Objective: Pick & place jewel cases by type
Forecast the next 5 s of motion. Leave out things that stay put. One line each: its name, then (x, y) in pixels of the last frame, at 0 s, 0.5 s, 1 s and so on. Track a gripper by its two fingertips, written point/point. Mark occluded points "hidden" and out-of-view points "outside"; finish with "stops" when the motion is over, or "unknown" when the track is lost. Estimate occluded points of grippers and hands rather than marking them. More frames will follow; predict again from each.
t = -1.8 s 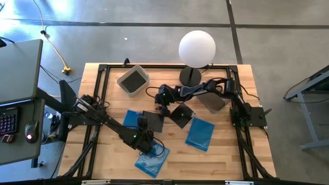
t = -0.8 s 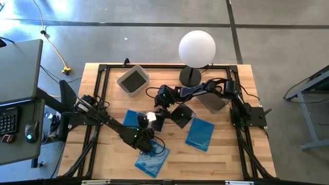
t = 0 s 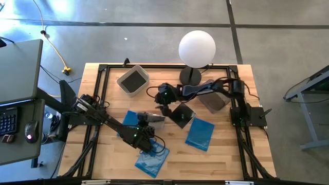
black jewel case: (154, 121) (154, 121) (144, 104) (134, 88) (129, 78) (130, 79) (132, 80) stops
robot's left gripper: (149, 121)/(149, 122) (150, 121)/(150, 121) (138, 98)/(138, 99) (120, 73)/(120, 74) (127, 77)/(128, 77) (130, 79)/(130, 79) (130, 80)/(131, 81) (128, 78)/(132, 80) (124, 67)/(128, 70) (141, 90)/(142, 94) (151, 102)/(152, 106)
robot's right gripper: (156, 108)/(155, 102) (170, 87)/(171, 79) (179, 86)/(181, 78) (176, 93)/(177, 86) (175, 96)/(176, 89) (175, 97)/(176, 89) (175, 97)/(176, 89) (175, 97)/(176, 89) (175, 97)/(176, 89) (176, 106)/(176, 98) (182, 118)/(181, 111)

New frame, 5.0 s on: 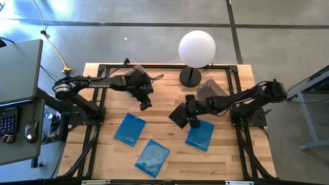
black jewel case: (182, 116) (182, 116) (181, 115) (179, 113) (175, 117) (168, 121) (161, 123) (153, 123) (145, 122) stops
robot's left gripper: (151, 102)/(152, 106) (157, 96)/(160, 99) (168, 100)/(170, 102) (171, 106)/(173, 109) (168, 115)/(170, 117) (161, 118)/(163, 120) (153, 122)/(155, 125) (145, 117)/(147, 121) (133, 119)/(136, 124) (130, 119)/(133, 123) (125, 118)/(129, 122)
robot's right gripper: (182, 118)/(181, 111) (189, 122)/(187, 115) (190, 124)/(187, 118) (185, 120)/(182, 115) (180, 125)/(176, 119) (176, 127)/(172, 122) (170, 128)/(166, 122) (158, 127)/(155, 123) (153, 124)/(149, 120) (157, 124)/(153, 119) (158, 123)/(154, 119)

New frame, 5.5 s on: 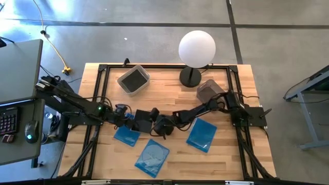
black jewel case: (143, 121) (144, 121) (145, 118) (145, 113) (144, 108) (142, 98) (140, 80) (137, 82) (135, 85) stops
robot's left gripper: (130, 121)/(133, 122) (133, 122)/(137, 122) (136, 123)/(139, 123) (136, 123)/(139, 123) (141, 121)/(142, 121) (133, 108)/(132, 108) (129, 102)/(127, 103) (130, 103)/(128, 104) stops
robot's right gripper: (154, 125)/(150, 121) (152, 126)/(148, 121) (149, 123)/(146, 118) (150, 118)/(148, 116) (148, 112)/(148, 111) (146, 95)/(146, 94) (145, 79)/(145, 78) (141, 82)/(141, 79) (133, 90)/(132, 85) (128, 88)/(128, 83) (135, 92)/(134, 88)

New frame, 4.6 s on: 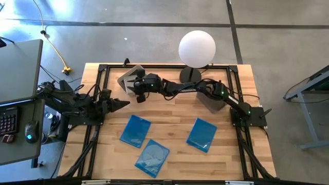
robot's right gripper: (128, 86)/(128, 81) (142, 96)/(140, 92) (148, 88)/(146, 84) (136, 94)/(134, 90) (138, 94)/(136, 90) (146, 91)/(144, 87) (134, 90)/(132, 86) (135, 91)/(134, 87) (145, 93)/(144, 89) (147, 85)/(146, 82) (142, 88)/(141, 85)

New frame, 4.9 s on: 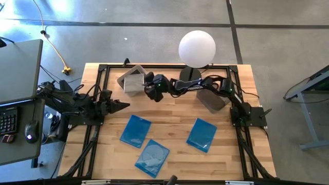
robot's left gripper: (130, 105)/(128, 106) (130, 104)/(128, 105) (131, 109)/(130, 110) (133, 106)/(134, 111) (136, 94)/(139, 99) (137, 87)/(139, 91) (132, 83)/(134, 88) (131, 81)/(132, 85) (118, 78)/(119, 83) (108, 74)/(110, 79) (122, 81)/(125, 85)
robot's right gripper: (144, 89)/(143, 86) (136, 88)/(136, 84) (148, 92)/(146, 89) (150, 98)/(149, 94) (158, 109)/(156, 105) (164, 110)/(162, 106) (164, 109)/(163, 106) (164, 110)/(163, 106) (166, 113)/(164, 110) stops

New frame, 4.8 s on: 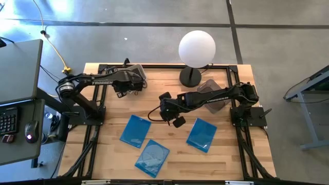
robot's left gripper: (113, 76)/(115, 81) (133, 91)/(135, 96) (129, 89)/(131, 93) (117, 80)/(119, 85) (116, 77)/(118, 82) (120, 102)/(123, 106) (127, 128)/(129, 132) (130, 140)/(133, 142) (132, 142)/(135, 144) (132, 141)/(136, 142) (137, 133)/(140, 136)
robot's right gripper: (166, 114)/(164, 111) (167, 115)/(165, 111) (167, 114)/(165, 111) (167, 114)/(165, 111) (168, 115)/(166, 111) (165, 120)/(164, 117) (164, 133)/(163, 131) (162, 143)/(161, 140) (162, 144)/(161, 141) (162, 144)/(160, 142) (159, 138)/(157, 136)

